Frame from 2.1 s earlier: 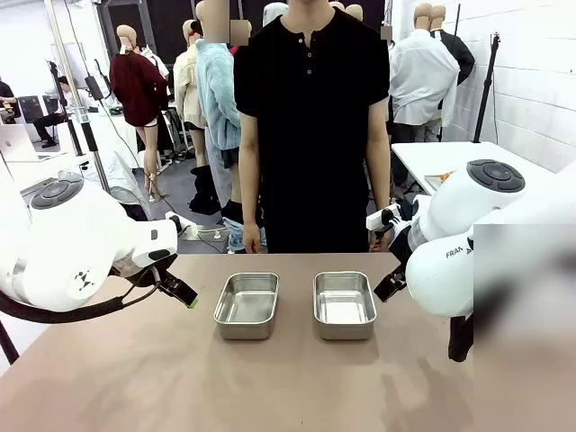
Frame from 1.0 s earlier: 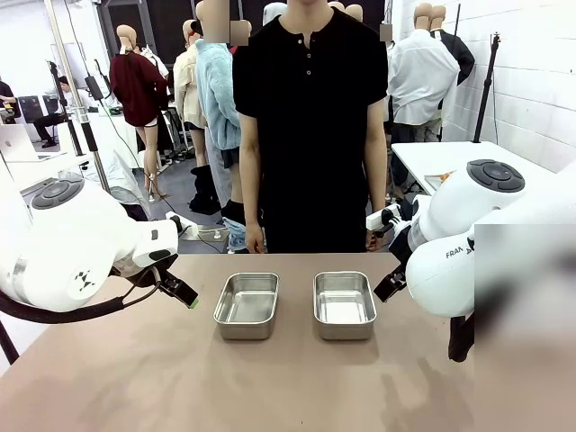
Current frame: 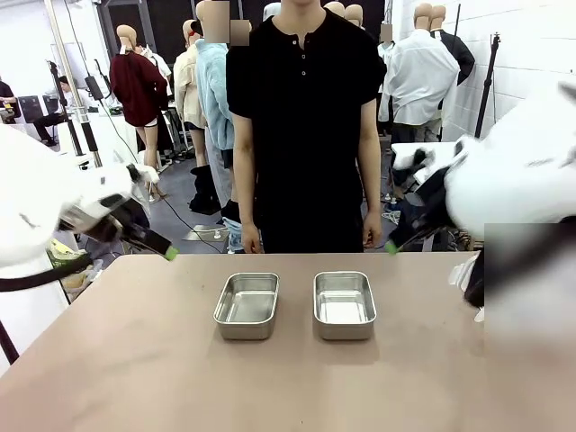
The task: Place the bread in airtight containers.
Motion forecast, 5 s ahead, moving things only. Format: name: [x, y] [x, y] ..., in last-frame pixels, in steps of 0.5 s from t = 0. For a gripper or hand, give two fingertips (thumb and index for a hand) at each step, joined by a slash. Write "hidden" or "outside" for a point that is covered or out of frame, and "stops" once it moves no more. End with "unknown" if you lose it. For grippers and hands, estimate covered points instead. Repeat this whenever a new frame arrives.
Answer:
flat metal tray: hidden [481, 192] [481, 192] [481, 192] [481, 192] [457, 191] [415, 189] [374, 187] [318, 195] [304, 199] [300, 199]
metal tongs: hidden hidden hidden hidden hidden hidden hidden [320, 181] [287, 187] [274, 192] [272, 192]
golden croissant: hidden [465, 185] [465, 185] [465, 185] [465, 185] [444, 184] [408, 182] [372, 179] [321, 186] [307, 190] [305, 191]
golden croissant: hidden [457, 177] [457, 177] [457, 177] [457, 177] [446, 177] [426, 177] [407, 177] [364, 185] [351, 188] [349, 190]
hand on the left: [259, 250]/[254, 257] [257, 251]/[251, 260] [289, 253]/[282, 262] [364, 234]/[362, 245] [448, 211]/[452, 222] [443, 198]/[446, 208] [378, 192]/[376, 200] [313, 186]/[306, 191] [251, 190]/[242, 192] [237, 195]/[228, 199] [236, 195]/[226, 199]
hand on the right: [365, 243]/[371, 247] [359, 232]/[364, 237] [360, 214]/[364, 220] outside outside outside outside [415, 177]/[424, 182] [382, 187]/[392, 191] [370, 189]/[380, 194] [368, 191]/[378, 196]
robot's left gripper: [174, 258]/[145, 247] [147, 232]/[126, 223] [147, 228]/[126, 217] stops
robot's right gripper: [422, 238]/[389, 250] [483, 202]/[447, 209] [484, 213]/[448, 219] stops

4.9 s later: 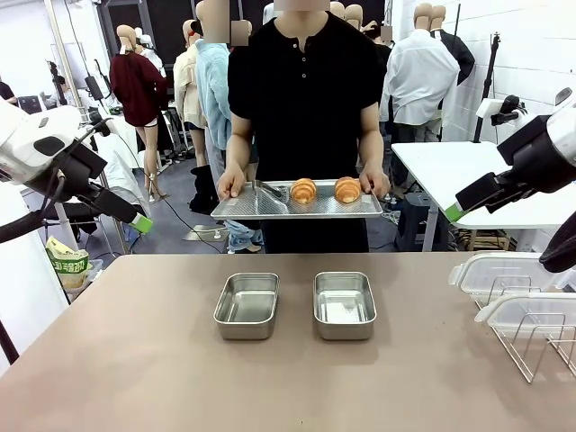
robot's left gripper: [147, 228]/[126, 217] [147, 228]/[126, 217] [154, 233]/[131, 222] [195, 258]/[163, 254] [193, 287]/[158, 281] [194, 287]/[159, 281] [225, 287]/[190, 283] [235, 297]/[200, 292] [233, 305]/[198, 299] [237, 310]/[201, 306] [237, 309]/[201, 305]
robot's right gripper: [486, 210]/[450, 216] [486, 210]/[450, 216] [480, 216]/[443, 222] [429, 255]/[390, 256] [418, 277]/[379, 277] [418, 277]/[379, 277] [400, 281]/[361, 280] [392, 301]/[352, 297] [391, 302]/[353, 300] [392, 309]/[353, 308] [393, 311]/[354, 310]

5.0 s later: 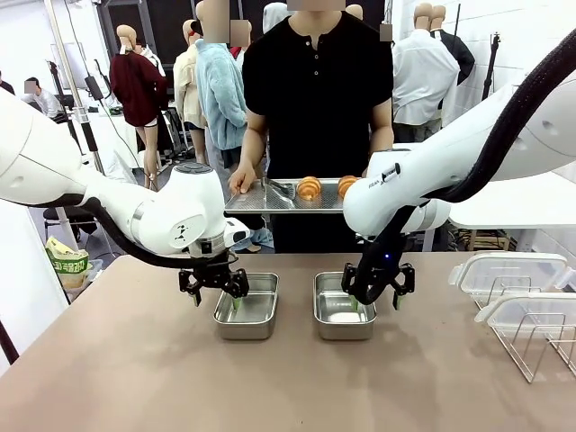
stainless steel container: [247, 306] [247, 306] [243, 306] [242, 303] [239, 288] [229, 264] [225, 248] stops
stainless steel container: [345, 305] [345, 305] [347, 307] [347, 304] [352, 290] [364, 267] [370, 258] stops
metal tongs: [277, 189] [278, 190] [281, 191] [282, 191] [284, 191] [284, 190] [282, 190] [281, 189] [278, 183] [275, 168] [288, 165]
hand on the left: [244, 191]/[235, 193] [244, 192]/[235, 195] [245, 194]/[236, 197] [246, 194]/[237, 197] [248, 193]/[239, 197] [248, 193]/[239, 196] [247, 193]/[238, 196] [253, 190]/[240, 194] [279, 172]/[253, 183] [279, 163]/[262, 177] [292, 165]/[279, 175]
robot's left gripper: [237, 309]/[201, 305] [231, 313]/[208, 311] [222, 313]/[217, 312] [221, 311]/[219, 311] [217, 294]/[215, 294] [202, 269]/[200, 269] [200, 254]/[198, 254] stops
robot's right gripper: [393, 311]/[354, 310] [387, 313]/[364, 313] [373, 316]/[370, 316] [372, 316]/[370, 316] [375, 294]/[373, 294] [392, 271]/[390, 271] [400, 269]/[397, 269] stops

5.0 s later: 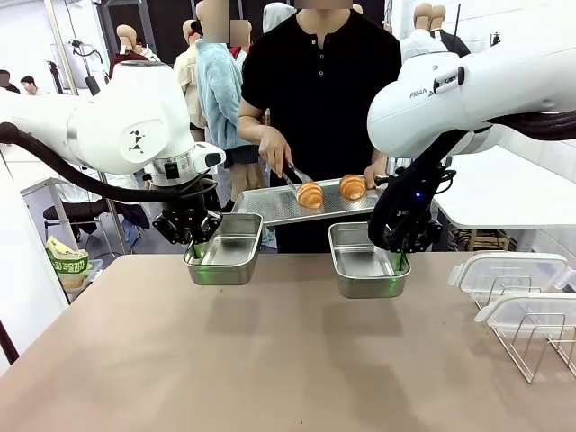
stainless steel container: [369, 260] [369, 260] [369, 260] [369, 260] [369, 260] [369, 260] [369, 265] [372, 280] [382, 310] [381, 314] [379, 319]
flat metal tray: [307, 202] [315, 204] [320, 204] [319, 201] [304, 191] [292, 188] [293, 188] [300, 187] [305, 188] stops
metal tongs: [288, 165] [300, 162] [329, 190] [319, 171] [281, 171] [265, 178] [267, 178] [275, 177] [280, 177] stops
golden croissant: [310, 195] [327, 192] [351, 235] [359, 258] [359, 261] [359, 261] [360, 267] [363, 282] [373, 313] [372, 318] [371, 322]
golden croissant: [352, 187] [359, 188] [364, 187] [361, 184] [347, 179] [336, 176] [338, 175] [347, 177] [353, 177] stops
hand on the left: [292, 165]/[279, 175] [301, 155]/[287, 169] [330, 175]/[313, 190] [316, 160]/[302, 173] [281, 167]/[266, 177] [267, 174]/[251, 184] [268, 173]/[253, 184] [276, 173]/[260, 183] [281, 173]/[265, 183] [284, 173]/[267, 183] [284, 176]/[268, 186]
hand on the right: [370, 187]/[381, 191] [375, 186]/[384, 191] [378, 184]/[387, 189] [376, 183]/[386, 188] [364, 180]/[375, 184] [353, 177]/[364, 181] [355, 177]/[367, 181] [365, 178]/[377, 182] [372, 179]/[383, 184] [375, 181]/[387, 186] [375, 183]/[388, 187]
robot's right gripper: [398, 270]/[396, 270] [398, 270]/[396, 270] [398, 270]/[396, 270] [398, 270]/[396, 270] [398, 270]/[396, 270] [398, 270]/[396, 270] [398, 270]/[396, 270] [403, 291]/[401, 291] [410, 322]/[408, 322] [409, 326]/[407, 326] [407, 327]/[405, 328]

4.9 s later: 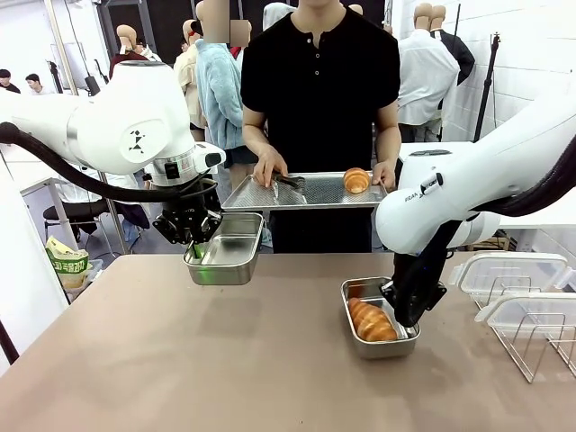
flat metal tray: [306, 191] [306, 192] [305, 192] [304, 193] [303, 193] [302, 193] [302, 193] [302, 193] [299, 193] [291, 195] [287, 200]
metal tongs: [282, 180] [282, 181] [280, 182] [279, 183] [278, 184] [278, 184] [278, 184] [278, 183] [280, 174] [293, 164] [304, 169]
golden croissant: [356, 180] [356, 181] [354, 182] [354, 183] [353, 183] [352, 183] [353, 183] [353, 182] [350, 183] [341, 185] [332, 189]
hand on the left: [284, 175]/[268, 186] [284, 176]/[267, 187] [283, 177]/[266, 188] [282, 178]/[264, 189] [281, 178]/[264, 190] [281, 178]/[264, 190] [281, 178]/[264, 189] [281, 178]/[264, 189] [283, 170]/[267, 182] [294, 160]/[282, 172] [301, 163]/[294, 174]
hand on the right: [375, 183]/[388, 187] [375, 184]/[388, 188] [374, 184]/[387, 189] [373, 185]/[385, 190] [372, 185]/[385, 190] [372, 185]/[384, 190] [372, 185]/[384, 190] [373, 185]/[385, 190] [370, 185]/[382, 191] [360, 187]/[372, 193] [351, 187]/[364, 194]
robot's right gripper: [407, 327]/[405, 327] [410, 330]/[399, 330] [421, 324]/[389, 324] [429, 324]/[386, 323] [428, 322]/[385, 322] [428, 322]/[385, 322] [429, 309]/[386, 310] [445, 256]/[401, 263] [462, 244]/[418, 251] stops

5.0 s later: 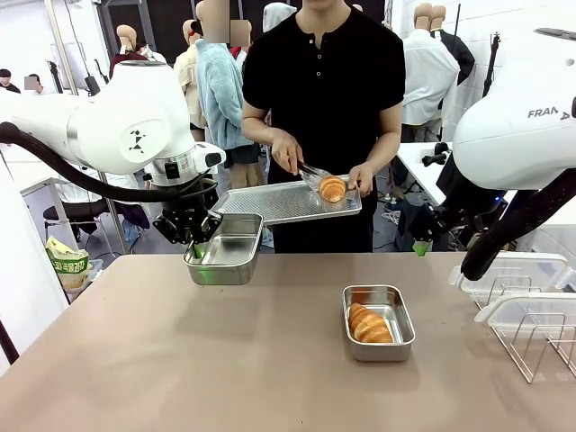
stainless steel container: [225, 249] [225, 249] [225, 249] [225, 249] [225, 249] [225, 249] [225, 250] [228, 261] [235, 287] [242, 313] [244, 315]
flat metal tray: [287, 200] [291, 198] [299, 201] [300, 196] [291, 186] [287, 189] [292, 188] [301, 186] [310, 186] [319, 185] [318, 185]
metal tongs: [304, 169] [281, 164] [222, 174] [231, 188] [273, 177] [278, 178] [284, 178] [293, 177] [302, 178] [311, 179] [311, 179]
golden croissant: [332, 189] [306, 184] [236, 215] [235, 242] [231, 247] [230, 248] [230, 249] [233, 261] [240, 287] [247, 313] [249, 316]
hand on the left: [301, 163]/[294, 174] [282, 159]/[274, 168] [230, 159]/[212, 164] [234, 161]/[216, 168] [268, 167]/[257, 177] [272, 173]/[262, 185] [278, 173]/[267, 184] [280, 173]/[270, 183] [273, 177]/[265, 185] [266, 181]/[259, 187] [263, 181]/[256, 186]
hand on the right: [351, 187]/[364, 194] [354, 186]/[367, 193] [360, 186]/[373, 192] [360, 182]/[373, 188] [355, 176]/[368, 181] [350, 177]/[363, 181] [356, 175]/[368, 180] [365, 175]/[377, 179] [374, 178]/[386, 182] [383, 180]/[394, 184] [382, 181]/[395, 185]
robot's left gripper: [201, 256]/[199, 256] [201, 256]/[199, 256] [201, 256]/[199, 256] [200, 256]/[199, 256] [200, 256]/[199, 256] [200, 256]/[199, 256] [200, 256]/[199, 256] [204, 268]/[202, 268] [222, 306]/[221, 306] [220, 325]/[218, 325] [222, 322]/[220, 322]

